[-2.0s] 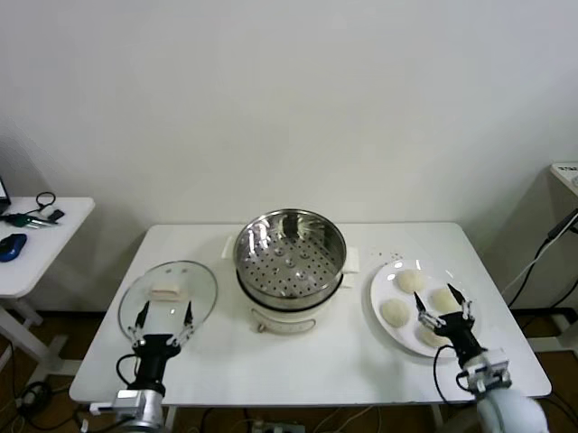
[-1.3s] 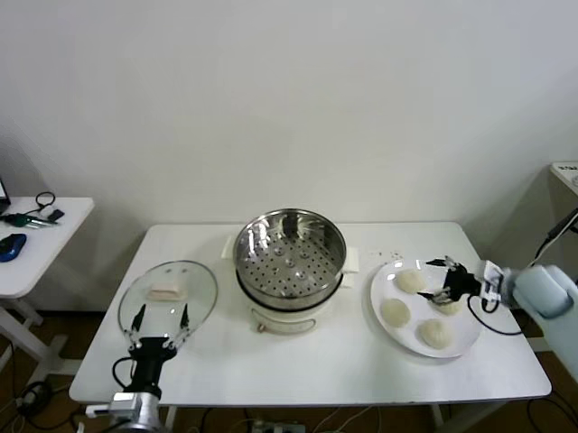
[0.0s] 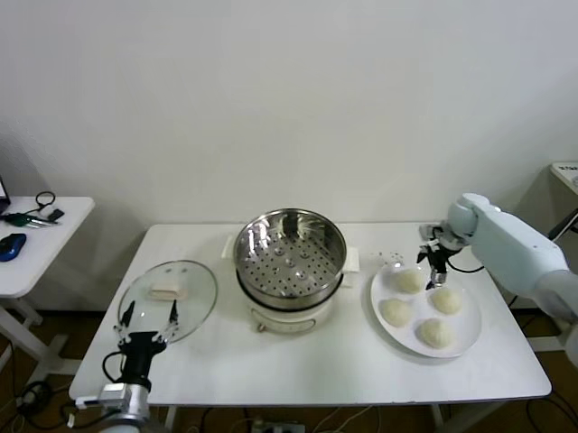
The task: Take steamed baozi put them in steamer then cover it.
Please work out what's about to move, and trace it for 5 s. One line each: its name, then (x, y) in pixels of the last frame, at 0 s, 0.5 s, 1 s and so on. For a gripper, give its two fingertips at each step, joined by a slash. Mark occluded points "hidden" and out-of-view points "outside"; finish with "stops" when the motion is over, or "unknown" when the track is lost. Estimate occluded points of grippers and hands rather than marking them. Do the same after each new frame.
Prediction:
white baozi: (410, 281) (410, 281) (409, 281) (408, 270) (387, 230) (341, 207) (301, 215) (290, 235) (290, 242) stops
robot's left gripper: (132, 301)/(173, 299) (129, 302)/(170, 300) (128, 302)/(169, 301) (126, 304)/(167, 302) (125, 308)/(167, 306) (125, 312)/(167, 310) (128, 312)/(169, 310) (130, 311)/(172, 310) (132, 314)/(173, 312) (134, 313)/(175, 311) (140, 311)/(182, 311)
robot's right gripper: (418, 266)/(426, 293) (413, 269)/(421, 295) (411, 272)/(418, 295) (408, 260)/(417, 281) (374, 210)/(391, 229) (315, 193)/(342, 203) (284, 220)/(311, 222) (278, 241)/(305, 241) (277, 243)/(308, 243) (287, 225)/(319, 229) (337, 213)/(361, 238)

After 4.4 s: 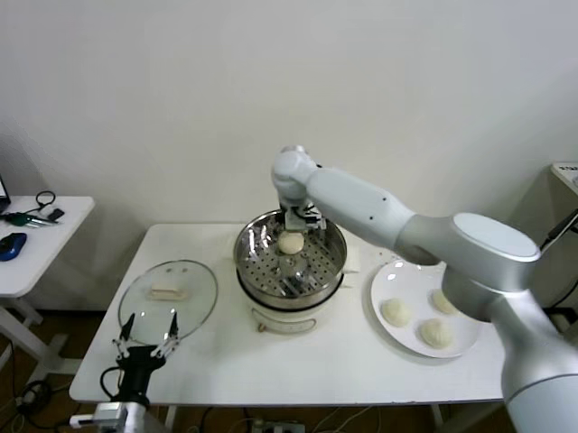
white baozi: (395, 312) (395, 312) (395, 312) (395, 312) (395, 312) (397, 304) (400, 297) (397, 279) (370, 219) (313, 218) (277, 245)
robot's right gripper: (282, 231)/(314, 233) (325, 211)/(352, 232) (387, 250)/(401, 281) (404, 286)/(415, 316) (400, 297)/(410, 327) (393, 298)/(402, 326) (395, 299)/(402, 322) (399, 257)/(407, 281) (365, 200)/(371, 223) (301, 211)/(308, 234) (272, 242)/(279, 264)

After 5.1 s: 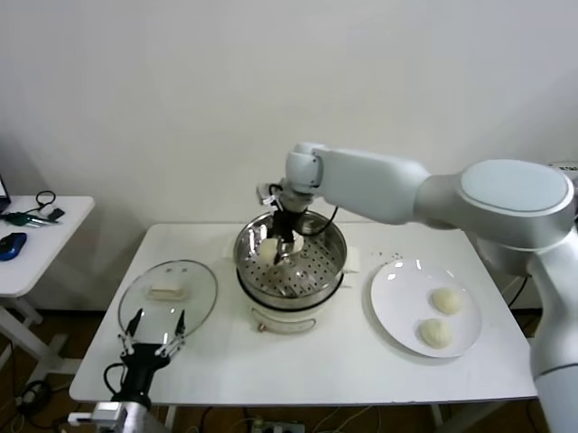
white baozi: (271, 252) (266, 265) stops
white baozi: (435, 334) (435, 334) (435, 334) (435, 334) (435, 334) (435, 334) (435, 332) (434, 331) (433, 328) (420, 283) (374, 236)
robot's right gripper: (269, 246)/(276, 269) (267, 255)/(275, 278) (272, 244)/(282, 272) (323, 229)/(335, 259) (391, 267)/(404, 299) (428, 303)/(442, 336) (437, 318)/(452, 351) (430, 317)/(444, 349) (430, 318)/(442, 343) (411, 269)/(431, 290) (356, 223)/(384, 235)

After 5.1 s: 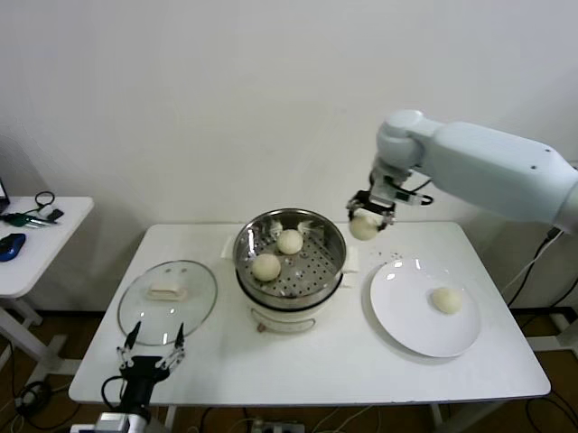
white baozi: (363, 226) (322, 254) (298, 281) stops
white baozi: (445, 300) (445, 300) (445, 300) (445, 300) (445, 300) (445, 300) (445, 300) (445, 300) (445, 300) (445, 300) (442, 288)
robot's right gripper: (343, 225)/(372, 234) (299, 258)/(329, 259) (286, 284)/(316, 280) (284, 288)/(318, 282) (287, 264)/(322, 264) (330, 219)/(358, 239) (408, 243)/(424, 272) (444, 281)/(455, 311) (448, 284)/(458, 313) (445, 287)/(454, 315) (445, 286)/(453, 310)

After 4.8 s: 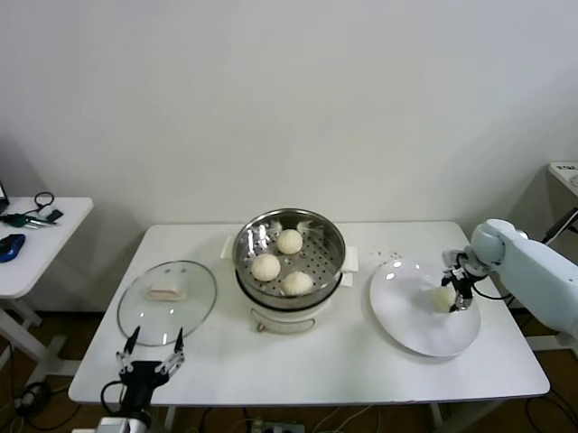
white baozi: (445, 299) (436, 272) (394, 260) (352, 247) (319, 238) (318, 249) (318, 260) stops
robot's left gripper: (138, 326)/(180, 327) (141, 323)/(183, 324) (151, 315)/(192, 318) (155, 314)/(196, 317) (152, 316)/(193, 319) (153, 317)/(193, 320) (152, 317)/(192, 320) (152, 314)/(192, 317) (149, 307)/(190, 311) (144, 301)/(187, 305) (127, 292)/(170, 304)
robot's right gripper: (445, 289)/(453, 313) (431, 257)/(437, 281) (376, 200)/(380, 224) (332, 205)/(338, 229) (319, 234)/(326, 258) (321, 248)/(328, 271) (319, 244)/(325, 272) (317, 225)/(323, 253) (319, 190)/(317, 222) (345, 178)/(326, 206) (384, 196)/(355, 215)

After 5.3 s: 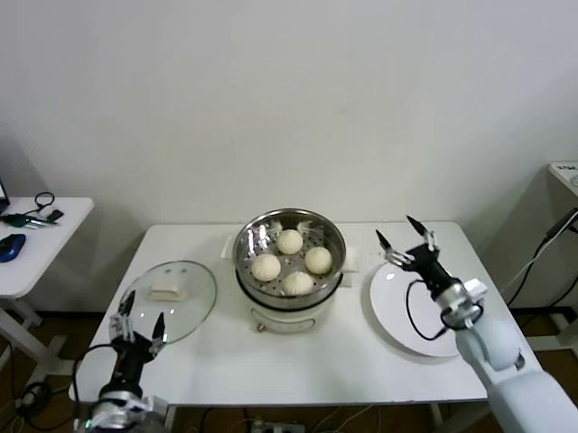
glass lid with white handle: (168, 303) (168, 303) (168, 303) (168, 303) (168, 302) (169, 301) (163, 299) (154, 295) (135, 292) (158, 272) (216, 258)
robot's left gripper: (133, 292)/(163, 311) (152, 284)/(163, 306) (160, 278)/(166, 300) (159, 270)/(164, 291) (162, 263)/(167, 284) (165, 263)/(169, 278) (167, 271)/(168, 274) (158, 266)/(158, 268) (137, 259)/(138, 261) (152, 234)/(153, 237) (213, 221)/(214, 223)
robot's right gripper: (409, 218)/(377, 232) (426, 254)/(394, 264) (430, 268)/(398, 277) (431, 273)/(399, 282) (431, 276)/(399, 285) (429, 279)/(397, 288) (429, 278)/(397, 287) (430, 277)/(399, 286) stops

